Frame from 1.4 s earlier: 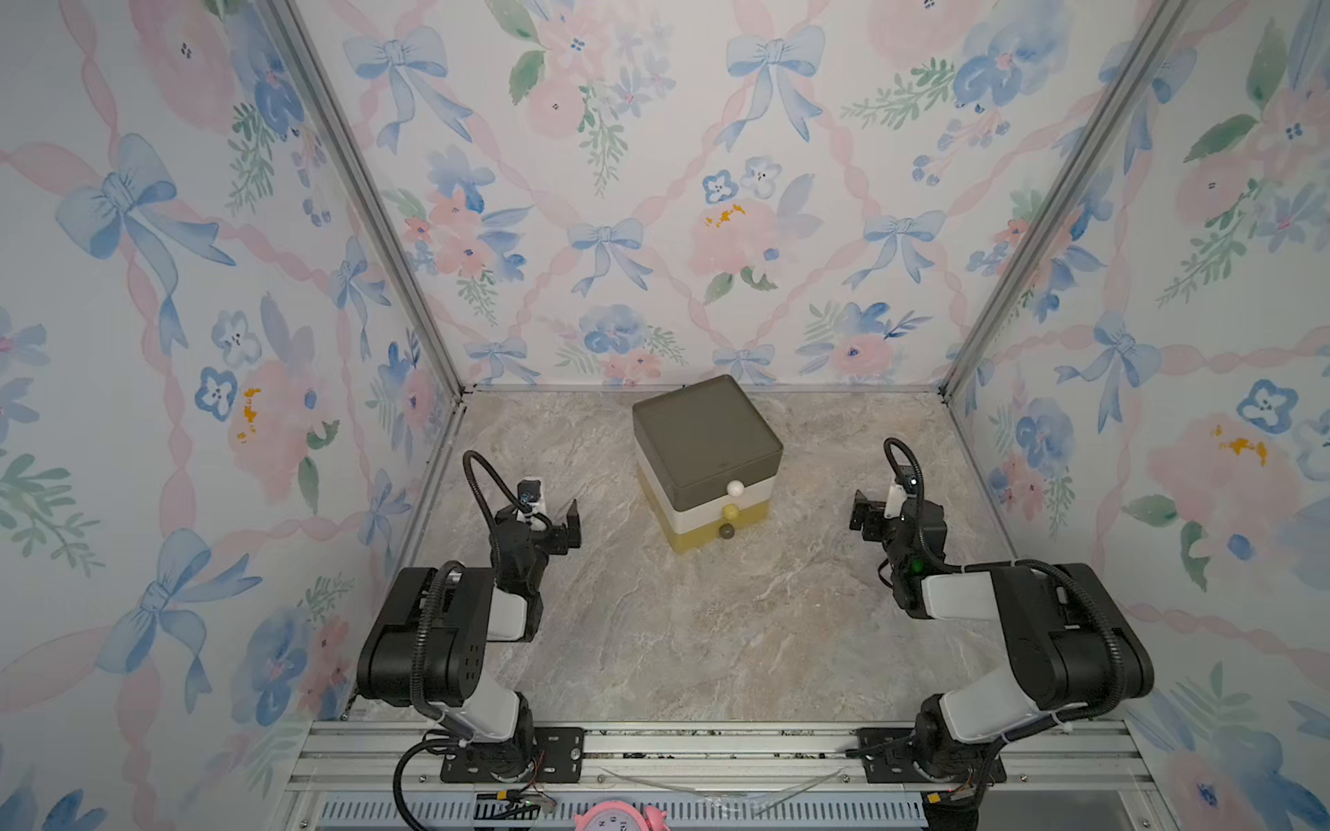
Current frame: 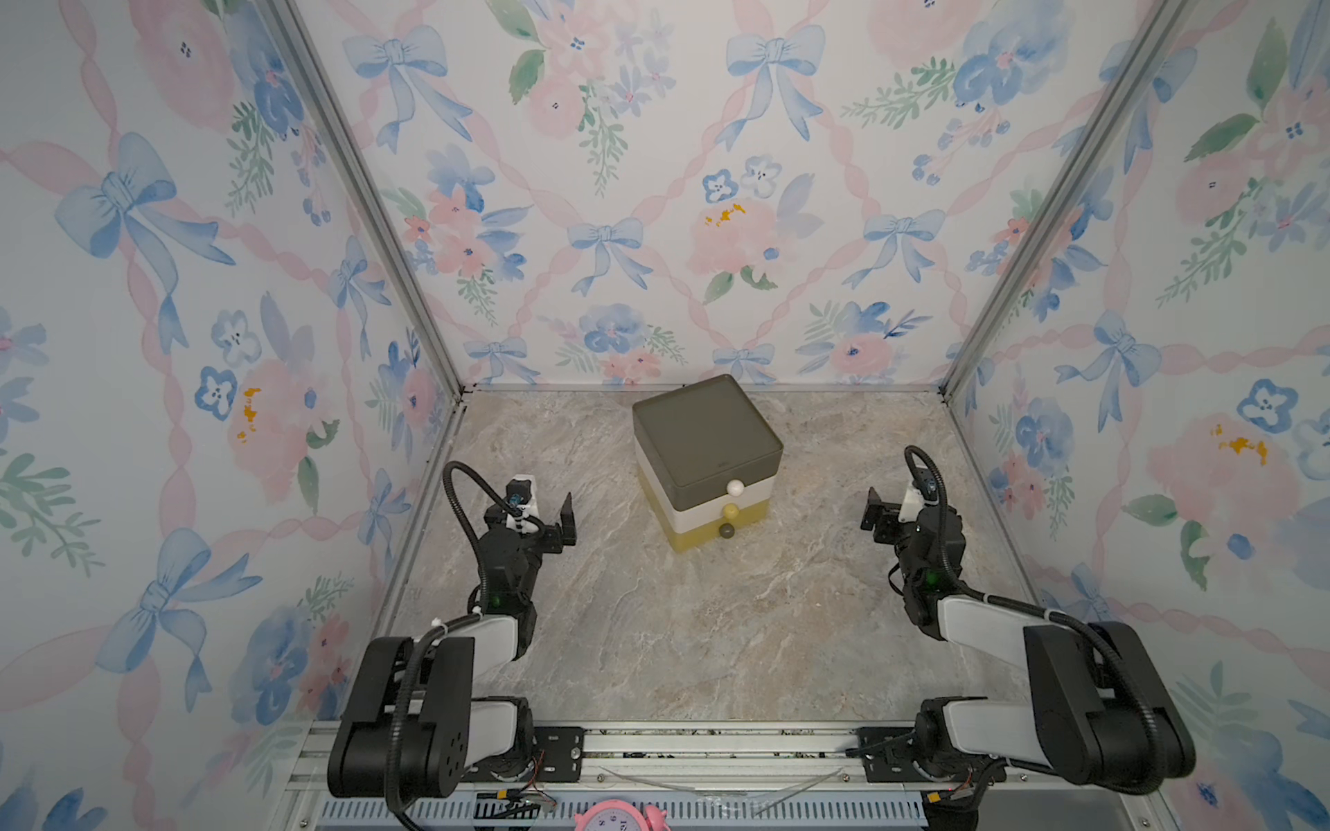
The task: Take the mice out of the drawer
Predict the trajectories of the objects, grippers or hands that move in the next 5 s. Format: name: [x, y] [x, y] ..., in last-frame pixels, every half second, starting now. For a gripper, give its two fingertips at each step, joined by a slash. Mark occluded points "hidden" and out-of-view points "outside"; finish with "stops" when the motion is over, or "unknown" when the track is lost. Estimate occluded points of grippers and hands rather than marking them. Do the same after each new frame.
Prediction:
olive, white and yellow drawer cabinet: [706, 459] [706, 459] [706, 459] [706, 459] [697, 481] [687, 502] [679, 519] [675, 516] stops
olive drawer with white knob: [709, 445] [709, 445] [709, 445] [709, 445] [699, 468] [689, 492] [681, 510] [677, 507] [674, 503] [674, 501] [688, 502]
white drawer with yellow knob: [706, 467] [706, 467] [706, 467] [706, 467] [696, 490] [686, 512] [677, 529] [674, 526] [671, 522] [669, 519] hidden
robot's left gripper: [518, 494]/[571, 497] [497, 470]/[545, 453] [600, 389]/[640, 384] [652, 390]/[677, 388] [646, 413]/[668, 411] [619, 461]/[643, 458] [608, 491]/[633, 487] [608, 498]/[630, 495] [605, 504]/[624, 500] stops
robot's right gripper: [873, 491]/[926, 497] [899, 470]/[941, 498] [781, 449]/[820, 466] [750, 429]/[788, 448] [733, 427]/[770, 444] [711, 442]/[748, 456] [747, 439]/[779, 458] [764, 514]/[782, 533] [739, 508]/[750, 522] [733, 493]/[740, 506] [731, 500]/[736, 510]

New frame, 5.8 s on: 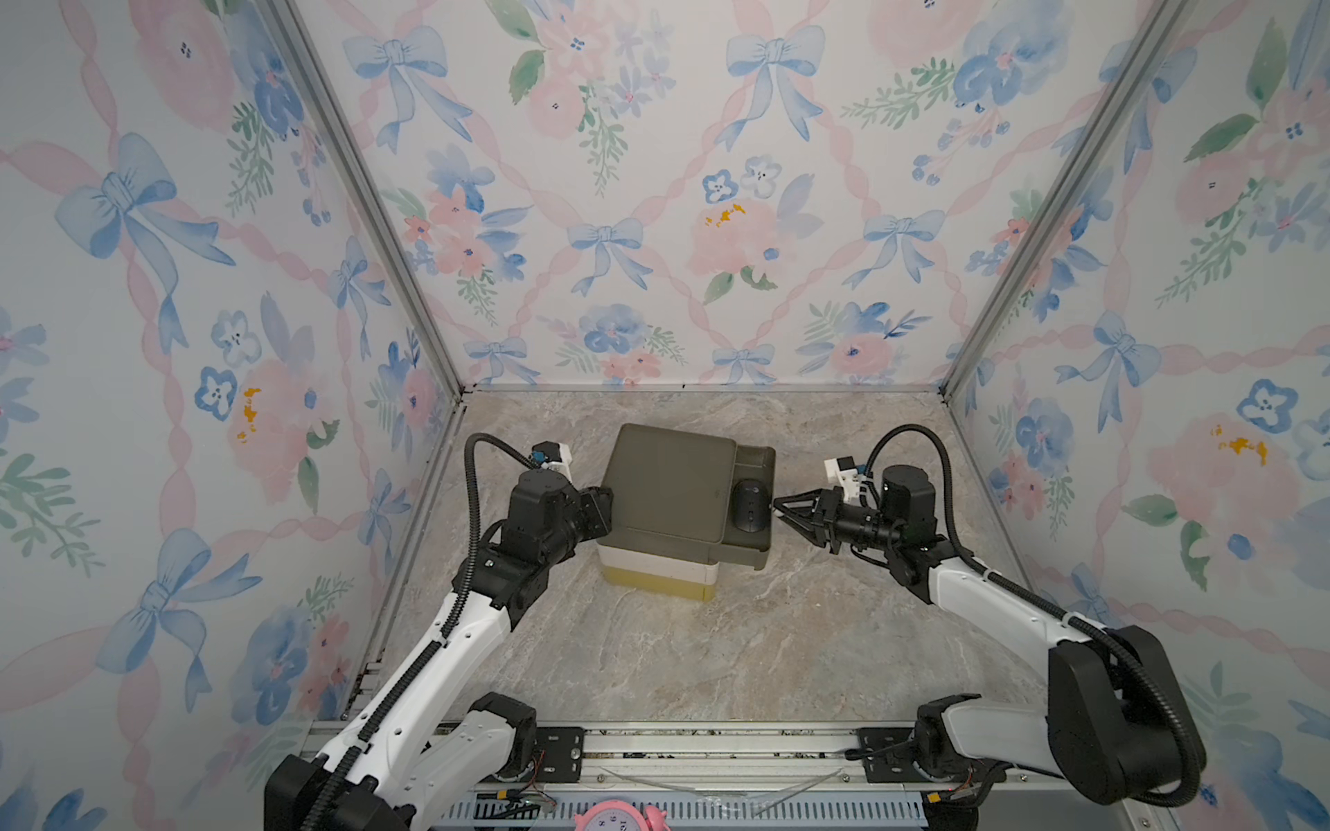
olive drawer with white knob: [711, 505] [726, 507] [741, 509] [756, 511] stops
dark gray mouse: [748, 505] [763, 508] [777, 512] [792, 515] [792, 515] [792, 515] [792, 515] [790, 512] [789, 509] [790, 495] [808, 495]
robot's left gripper: [595, 499]/[611, 494] [593, 499]/[610, 494] [587, 503]/[614, 495] [568, 489]/[603, 479] [625, 478]/[656, 474] [649, 489]/[676, 486] [648, 485]/[674, 481] [647, 485]/[673, 481] [647, 486]/[673, 482] [646, 485]/[674, 481] [676, 490]/[714, 494]
robot's right gripper: [776, 504]/[778, 512] [815, 513]/[817, 522] [820, 514]/[824, 528] [841, 485]/[864, 506] [785, 501]/[826, 503] [776, 499]/[814, 503] [763, 503]/[799, 508] [762, 494]/[801, 500] [758, 501]/[797, 506] [758, 495]/[791, 499] [837, 469]/[872, 481]

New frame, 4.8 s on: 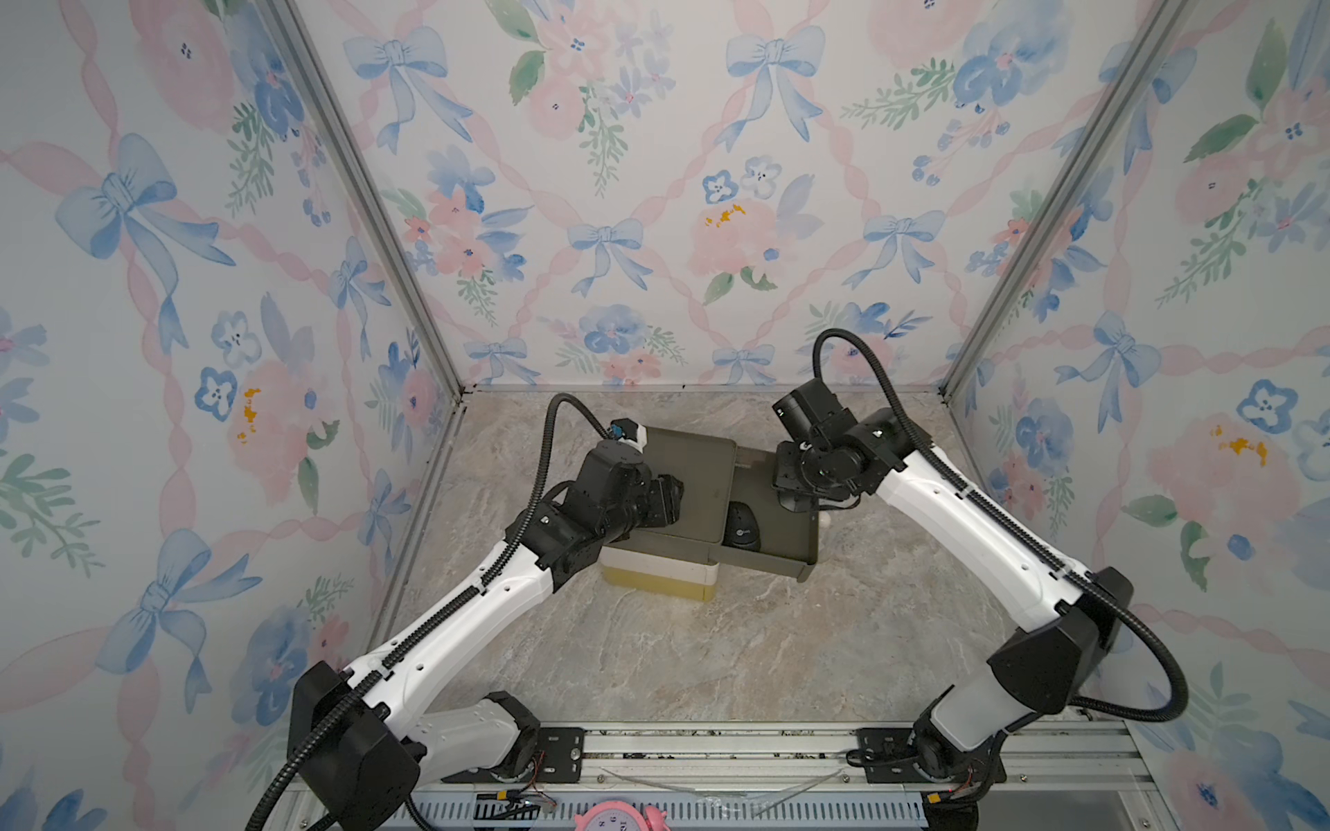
dark gray mouse: [794, 478] [830, 522] [867, 566] [882, 584] stops
black mouse: [742, 528] [742, 528] [742, 528] [742, 528] [742, 528] [742, 528] [748, 526] [764, 518] [769, 512] stops
robot's left gripper: [649, 490]/[683, 487] [709, 495]/[752, 507] [716, 495]/[764, 509] [709, 490]/[759, 503] [650, 488]/[696, 492] [645, 504]/[686, 504] stops
robot's right gripper: [780, 472]/[814, 479] [882, 540]/[915, 555] [873, 565]/[902, 582] [872, 555]/[912, 577] [819, 495]/[865, 497] [748, 520]/[784, 507] [731, 528]/[765, 515] [748, 516]/[783, 506] [753, 512]/[797, 506] [747, 519]/[785, 513] [751, 518]/[783, 512]

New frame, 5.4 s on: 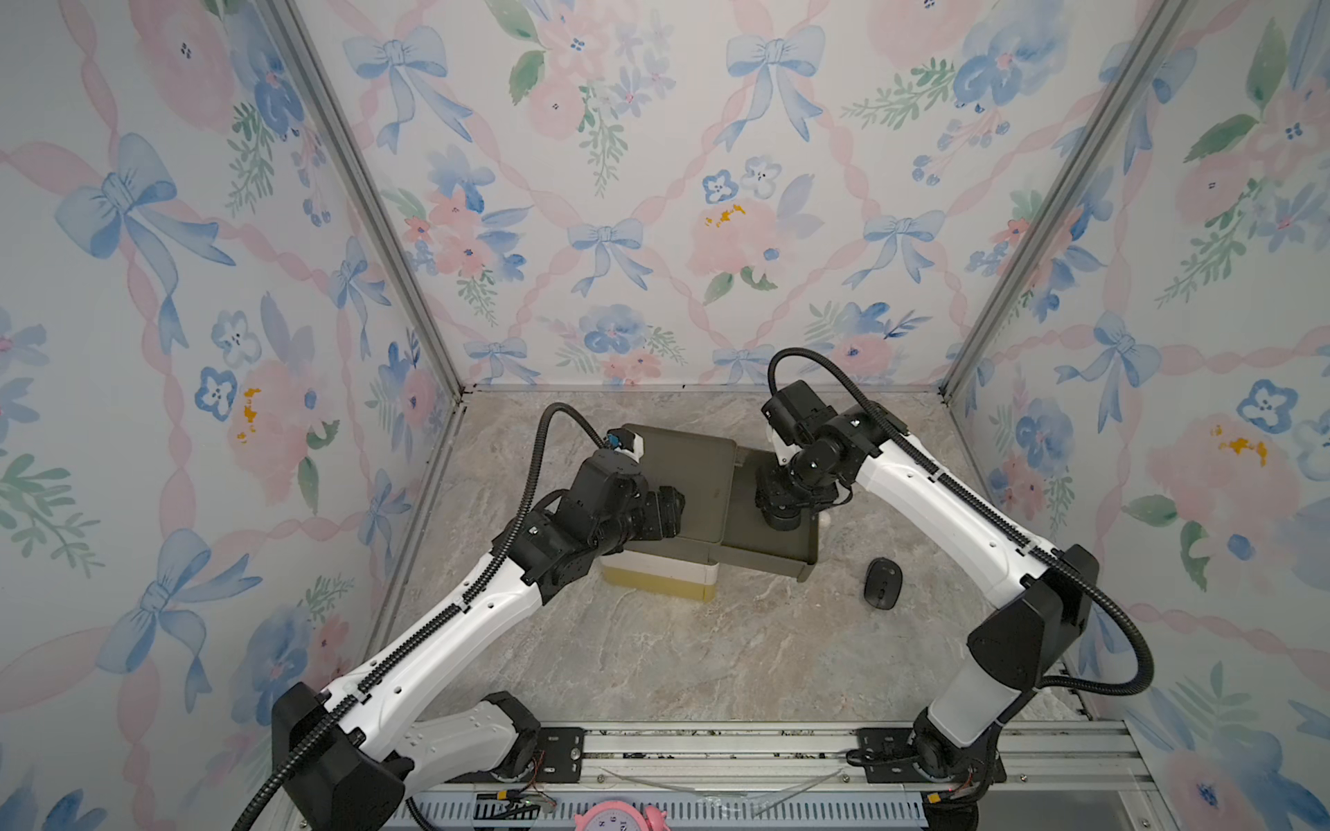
olive drawer with white knob: [756, 511] [756, 511] [756, 511] [756, 511] [756, 511] [753, 511] [738, 509] [717, 507] [682, 503] [671, 501] [669, 501]
black mouse: [777, 501] [864, 480] [891, 511] [873, 517] stops
robot's left gripper: [640, 502]/[683, 500] [678, 489]/[727, 495] [720, 482]/[772, 496] [724, 477]/[777, 491] [704, 467]/[759, 479] [619, 463]/[672, 463] [605, 485]/[655, 482] [613, 496]/[658, 492] [615, 497]/[658, 493] [614, 497]/[658, 492] [614, 482]/[657, 477]
robot's right gripper: [762, 501]/[794, 497] [849, 471]/[883, 480] [878, 502]/[907, 515] [859, 511]/[887, 524] [863, 492]/[902, 512] [850, 502]/[893, 519] [808, 500]/[851, 511] [780, 484]/[823, 494] [745, 475]/[785, 483] [733, 474]/[772, 482] [747, 459]/[784, 469]

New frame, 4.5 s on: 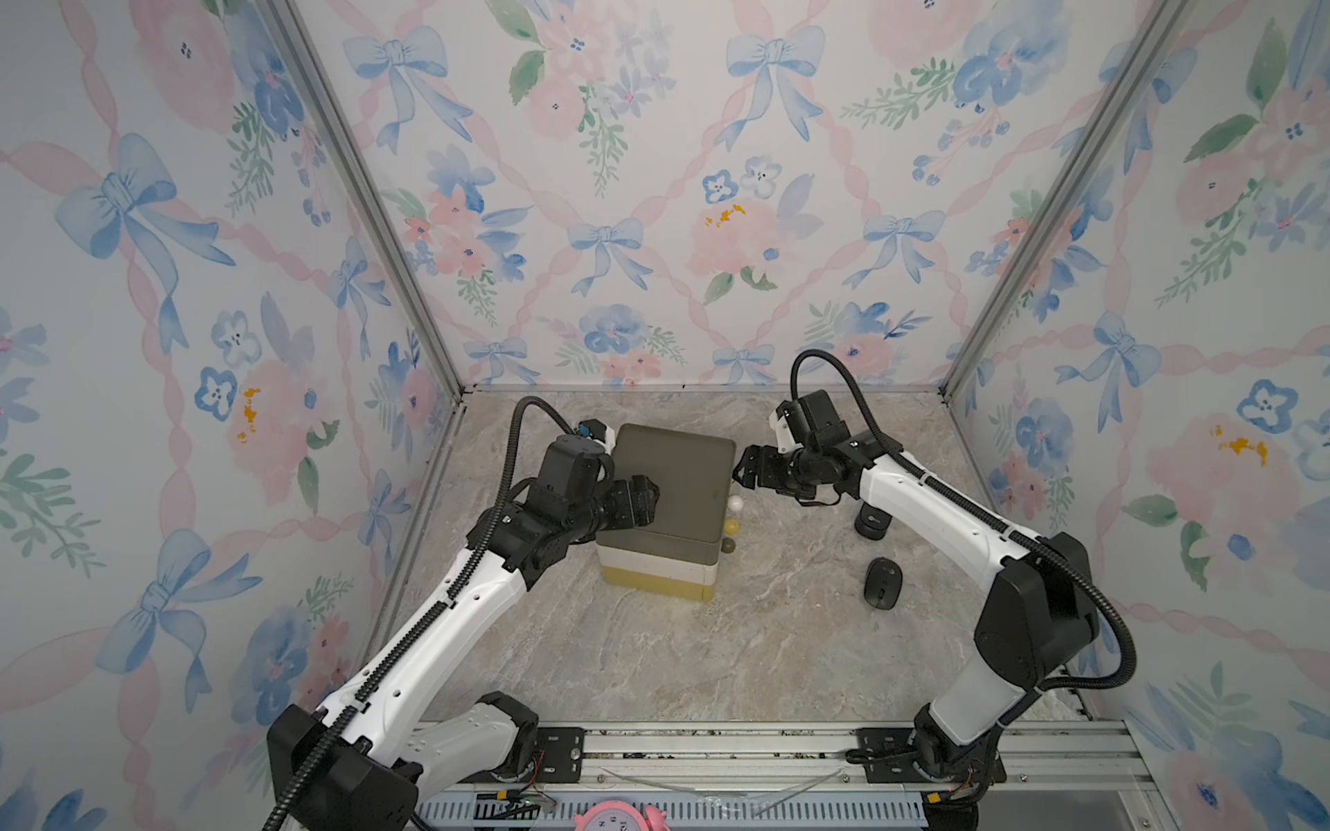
robot's left gripper: [614, 497]/[658, 492] [614, 482]/[657, 477] [586, 474]/[634, 468] [592, 483]/[635, 478] [593, 487]/[635, 482] stops
robot's right gripper: [733, 474]/[772, 482] [747, 459]/[784, 469] [801, 500]/[830, 520] [744, 518]/[755, 533] [724, 512]/[730, 524] [722, 515]/[726, 524] [731, 517]/[734, 525] [777, 511]/[780, 520] [743, 528]/[750, 543] [737, 525]/[742, 538] [735, 524]/[739, 533]

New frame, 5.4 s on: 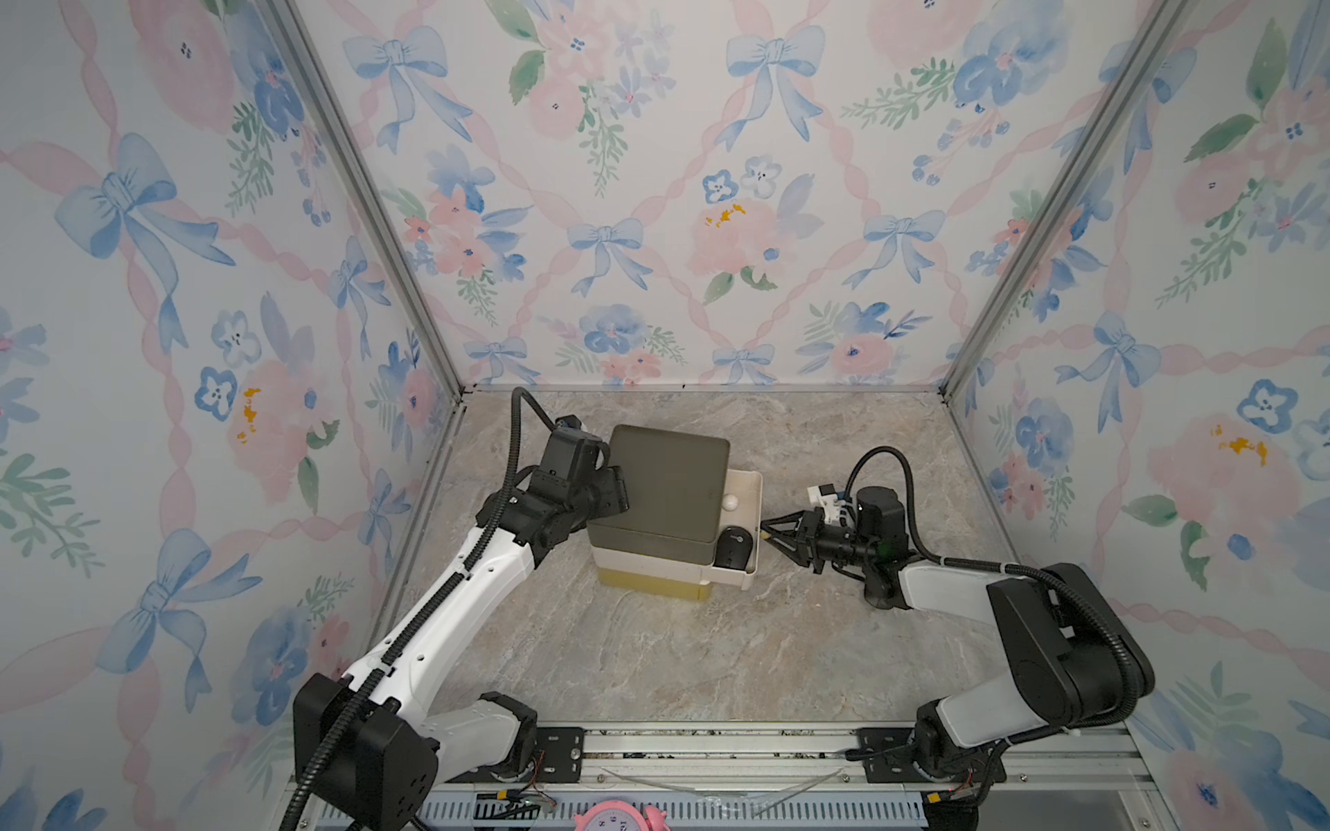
white drawer with yellow knob: [700, 524] [722, 526] [744, 529] stops
black mouse: [734, 551] [753, 555] [773, 560] [777, 561] [777, 561] [777, 561] [777, 561] [777, 561] [777, 561] [778, 554] [779, 548]
robot's left gripper: [582, 493]/[622, 485] [582, 492]/[621, 483] [582, 492]/[622, 484] [575, 497]/[622, 488] [575, 481]/[623, 476] [619, 488]/[664, 487] stops
robot's right gripper: [763, 526]/[765, 535] [797, 532]/[800, 542] [807, 536]/[810, 547] [814, 524]/[824, 546] [813, 514]/[843, 530] [744, 544]/[783, 545] [727, 526]/[766, 532] [721, 531]/[758, 537] [728, 530]/[765, 533] [719, 529]/[757, 532] [738, 516]/[776, 518]

